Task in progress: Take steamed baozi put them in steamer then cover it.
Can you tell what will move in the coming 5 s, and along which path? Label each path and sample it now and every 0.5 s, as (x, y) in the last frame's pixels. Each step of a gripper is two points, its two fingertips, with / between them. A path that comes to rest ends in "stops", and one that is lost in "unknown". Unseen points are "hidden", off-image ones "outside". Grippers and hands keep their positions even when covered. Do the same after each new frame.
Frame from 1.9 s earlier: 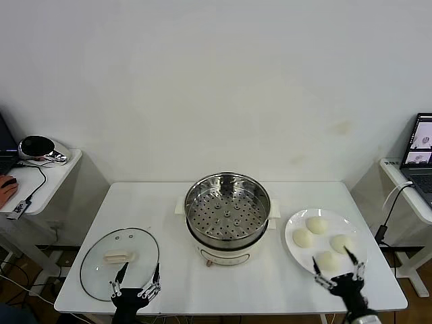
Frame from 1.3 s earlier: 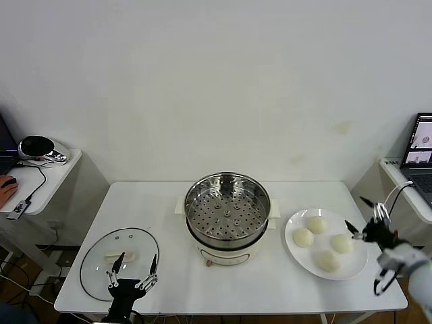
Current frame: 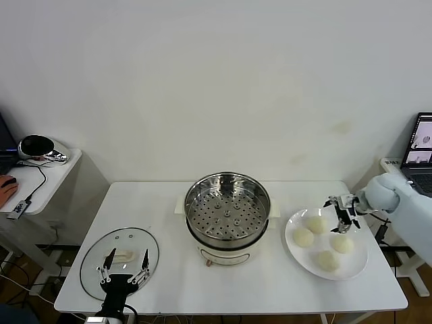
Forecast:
white baozi: (317, 225) (317, 225) (317, 225) (320, 219) (315, 201) (293, 180) (262, 185) (230, 191) (224, 194) stops
robot's left gripper: (116, 246)/(148, 248) (115, 245)/(147, 246) (114, 245)/(146, 246) (113, 244)/(145, 245) (115, 245)/(146, 246) (114, 245)/(145, 245) (109, 241)/(141, 240) (109, 240)/(141, 239) (109, 238)/(141, 237) (109, 235)/(141, 235) (112, 234)/(145, 234)
robot's right gripper: (322, 211)/(328, 234) (318, 212)/(323, 234) (315, 218)/(319, 235) (318, 215)/(321, 228) (314, 182)/(317, 196) (263, 157)/(269, 171) (220, 176)/(232, 186) (218, 189)/(231, 195) (216, 186)/(237, 194) (247, 166)/(265, 186) (300, 191)/(311, 217)

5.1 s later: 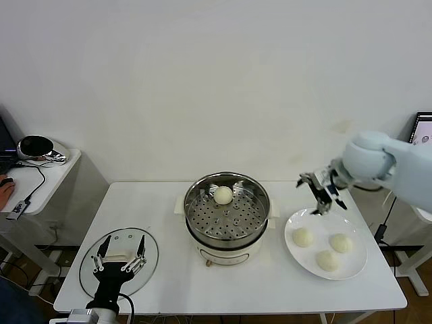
white baozi: (303, 237) (303, 237) (303, 237) (303, 237) (304, 227) (306, 214) (280, 199) (236, 183) (225, 192) (215, 202) (204, 211)
robot's left gripper: (111, 234)/(144, 234) (107, 234)/(140, 234) (106, 234)/(139, 234) (106, 234)/(140, 234) (107, 234)/(140, 234) (109, 233)/(142, 232) (109, 231)/(142, 231) (108, 228)/(142, 228) (109, 226)/(142, 226) (111, 226)/(144, 225) (112, 223)/(145, 223)
robot's right gripper: (305, 197)/(315, 223) (315, 217)/(323, 242) (312, 227)/(319, 251) (305, 226)/(311, 249) (303, 231)/(306, 245) (308, 210)/(310, 224) (275, 169)/(276, 185) (231, 181)/(232, 197) (213, 196)/(214, 212) (205, 200)/(206, 216) (214, 186)/(216, 210)

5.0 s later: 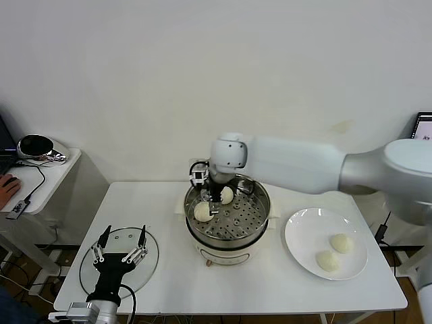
white baozi: (328, 261) (328, 261) (328, 261) (328, 261) (328, 261) (329, 256) (330, 248) (313, 202) (263, 184) (232, 207) (227, 225)
robot's right gripper: (214, 186)/(216, 210) (275, 180)/(283, 206) (323, 211)/(332, 238) (333, 237)/(342, 264) (330, 247)/(339, 273) (327, 251)/(334, 272) (328, 239)/(333, 258) (309, 184)/(313, 203) (250, 172)/(261, 191) (222, 205)/(240, 217) (218, 223)/(238, 230)

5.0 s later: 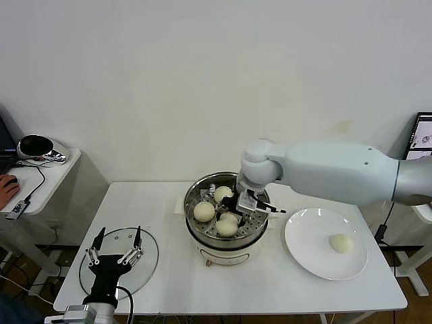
white baozi: (342, 243) (342, 243) (342, 243) (342, 243) (342, 243) (342, 243) (342, 242) (342, 228) (314, 189) (267, 177) (249, 199)
robot's right gripper: (218, 223)/(238, 230) (218, 212)/(244, 222) (274, 182)/(291, 205) (328, 207)/(337, 233) (347, 224)/(354, 249) (345, 230)/(350, 253) (339, 232)/(343, 251) (340, 223)/(343, 238) (309, 171)/(311, 189) (259, 170)/(260, 189) (249, 193)/(249, 210)

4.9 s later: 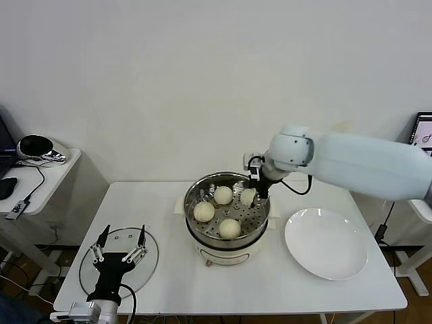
white baozi: (250, 198) (246, 205) (243, 206) stops
glass lid with cream handle: (119, 264) (119, 264) (119, 264) (119, 264) (119, 264) (119, 264) (119, 264) (119, 264) (119, 262) (118, 262) (111, 258)
robot's left gripper: (110, 223)/(144, 223) (111, 223)/(145, 223) (110, 222)/(144, 222) (110, 223)/(144, 223) (111, 229)/(145, 229) (101, 236)/(132, 246) (107, 249)/(118, 267) (112, 242)/(114, 260) (115, 229)/(117, 247) (119, 232)/(120, 243) (115, 235)/(116, 237)
robot's right gripper: (250, 191)/(251, 208) (245, 197)/(246, 214) (243, 190)/(244, 213) (251, 171)/(248, 197) (261, 146)/(245, 171) (327, 155)/(299, 165) (427, 199)/(390, 196) outside/(412, 210) outside/(415, 218) stops

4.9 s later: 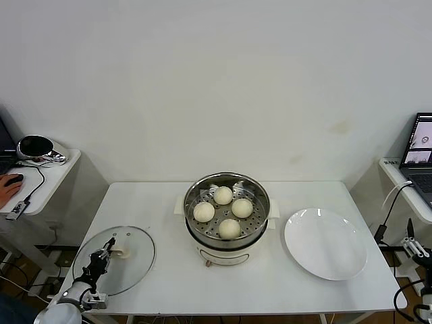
glass lid with cream handle: (114, 261) (99, 246) (140, 226) (181, 207) (211, 198) (224, 203) stops
robot's left gripper: (117, 236)/(118, 239) (99, 221)/(100, 222) (112, 186)/(113, 188) (178, 169)/(178, 170) (215, 169)/(215, 171) (226, 175)/(226, 177) (229, 177)/(229, 179) (228, 178)/(228, 180) (223, 172)/(225, 186) (203, 194)/(222, 215) (143, 236)/(176, 244)
robot's right gripper: outside/(413, 220) outside/(407, 216) (425, 223)/(386, 218) (402, 224)/(365, 220) (394, 225)/(359, 222) (392, 225)/(356, 222) (391, 225)/(356, 222) (390, 225)/(355, 222) (389, 226)/(354, 223) (385, 226)/(350, 224) (361, 235)/(329, 237)

